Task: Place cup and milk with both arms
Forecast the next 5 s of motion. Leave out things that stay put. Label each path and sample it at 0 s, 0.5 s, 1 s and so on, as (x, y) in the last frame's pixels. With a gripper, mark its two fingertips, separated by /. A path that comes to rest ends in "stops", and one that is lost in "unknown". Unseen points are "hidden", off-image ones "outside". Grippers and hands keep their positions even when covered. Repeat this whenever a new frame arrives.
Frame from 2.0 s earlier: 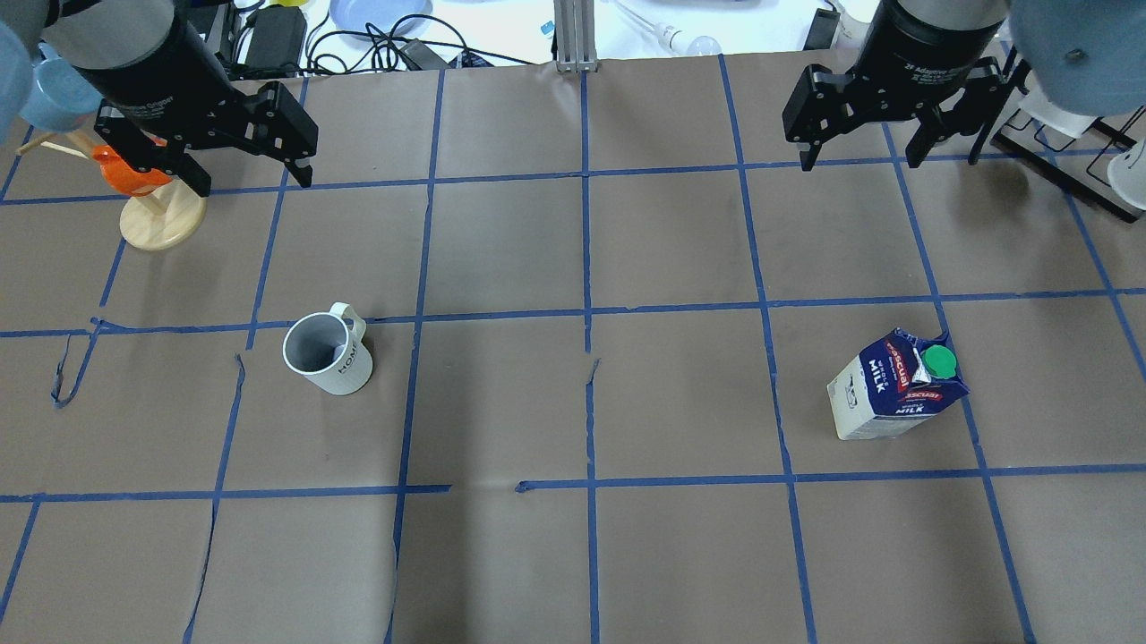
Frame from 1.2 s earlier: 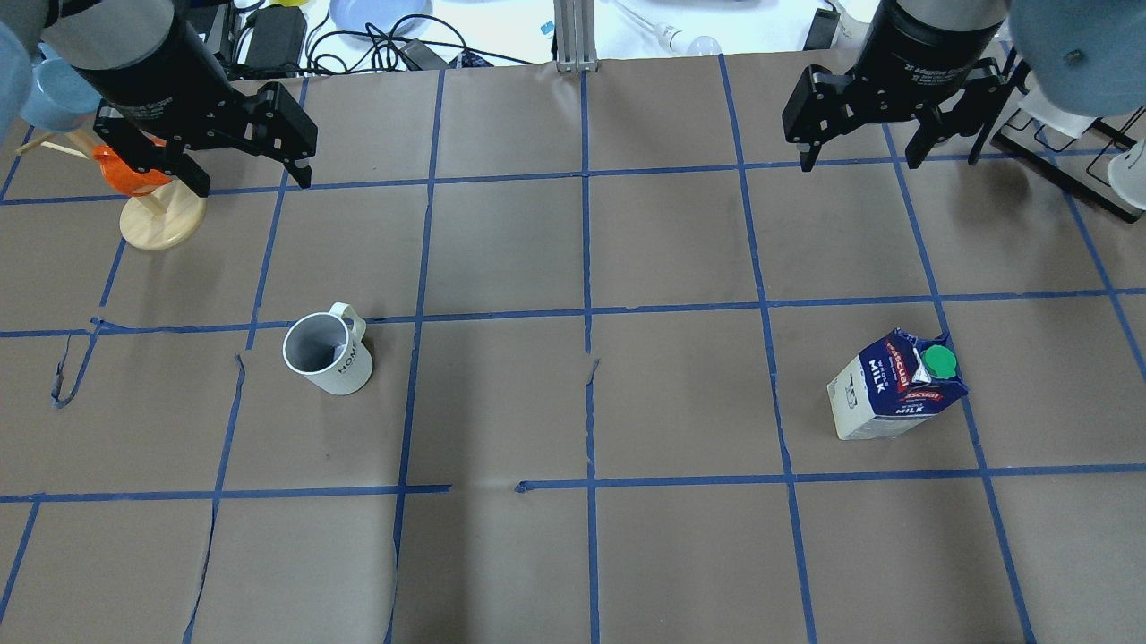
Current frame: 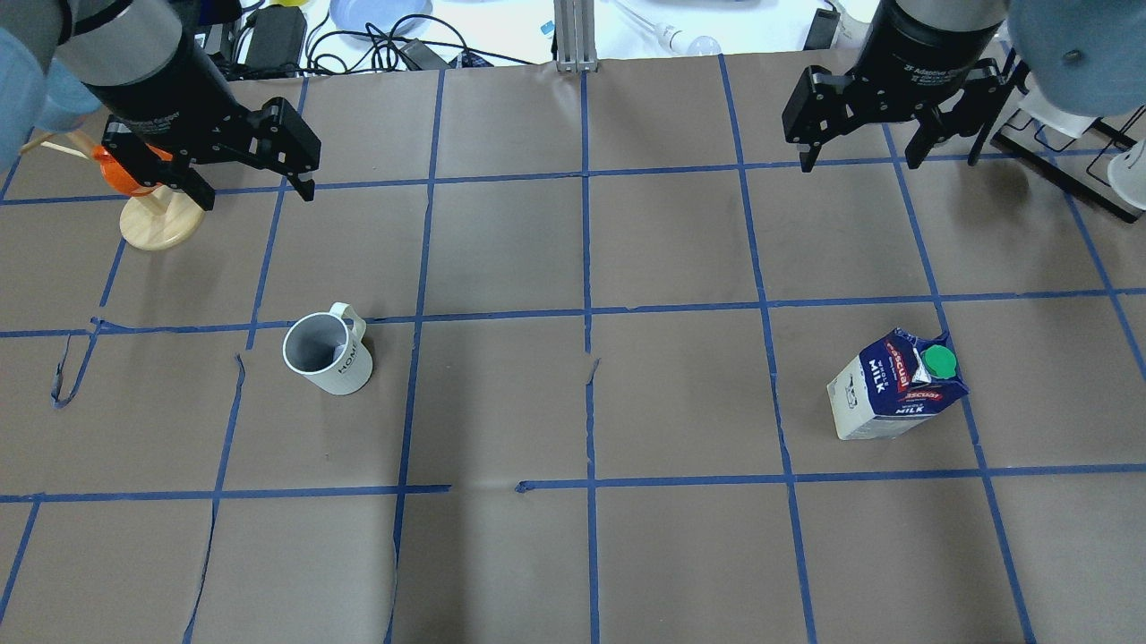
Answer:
white mug: (328, 351) (328, 351) (328, 351) (328, 351) (328, 351) (328, 351) (327, 349) (350, 332) (424, 301) (515, 291) (567, 302)
robot's left gripper: (215, 203)/(307, 194) (208, 214)/(300, 207) (165, 239)/(251, 235) (168, 298)/(238, 298) (219, 337)/(283, 338) (254, 347)/(313, 344) (282, 353)/(309, 352) (321, 344)/(324, 344) (385, 310)/(387, 309) (491, 296)/(494, 295) (547, 319)/(550, 318)

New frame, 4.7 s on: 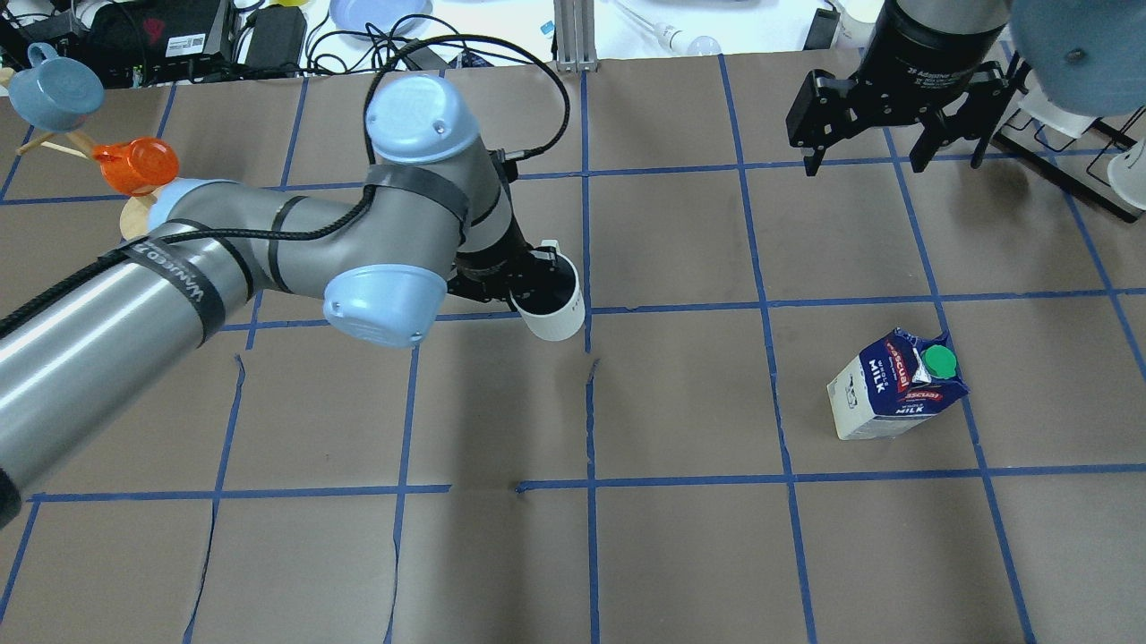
white mug: (546, 293) (577, 306) stops
blue and white milk carton with green cap: (894, 386) (894, 386) (894, 386) (894, 386) (894, 386) (894, 386) (894, 386) (894, 386) (896, 376) (877, 319) (835, 244)
robot's left gripper: (518, 305)/(521, 305) (553, 319)/(556, 318) (555, 322)/(558, 321) (529, 308)/(577, 298) (399, 226)/(475, 221) (244, 178)/(329, 172) (217, 189)/(305, 185) (201, 190)/(292, 187) (208, 183)/(299, 178) stops
robot's right gripper: (813, 167)/(910, 164) (813, 167)/(910, 164) (813, 167)/(910, 164) (835, 178)/(931, 173) (884, 247)/(976, 238) (901, 317)/(986, 309) (884, 375)/(964, 367) (897, 385)/(963, 378) (907, 379)/(950, 374) (913, 311)/(954, 308) (843, 227)/(883, 223)

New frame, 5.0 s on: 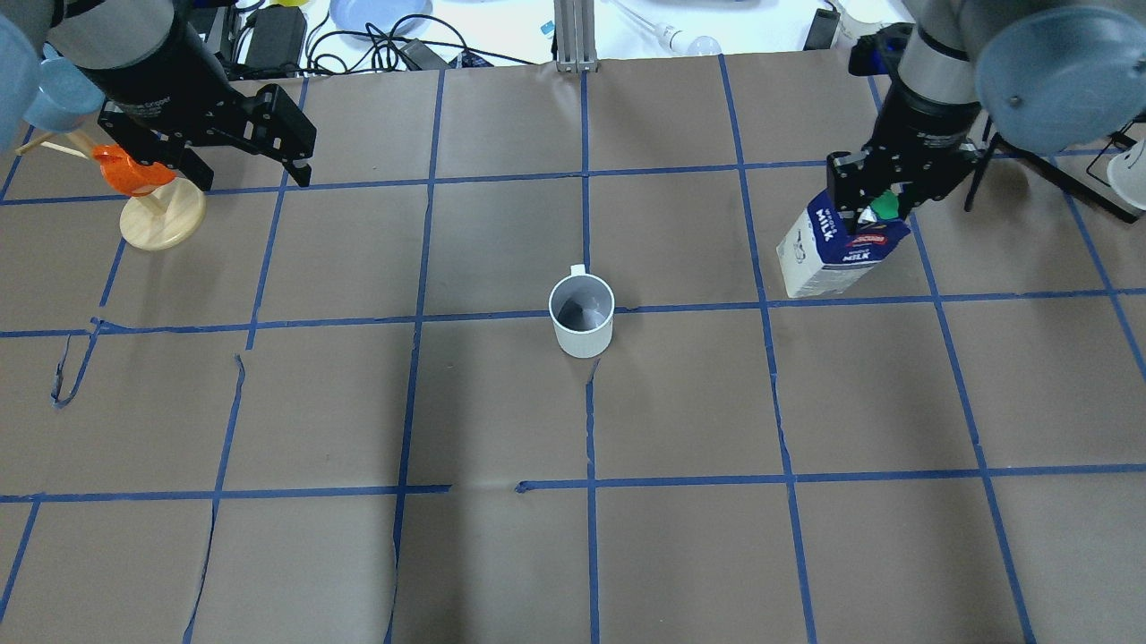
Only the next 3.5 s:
blue and white milk carton with green cap: (842, 241) (760, 266) (679, 291) (651, 302) stops
robot's right gripper: (853, 229)/(894, 226) (727, 241)/(766, 240) (648, 280)/(687, 281) (640, 287)/(680, 288) (627, 271)/(704, 272) (663, 191)/(752, 195) (750, 156)/(851, 164) (809, 144)/(911, 144)

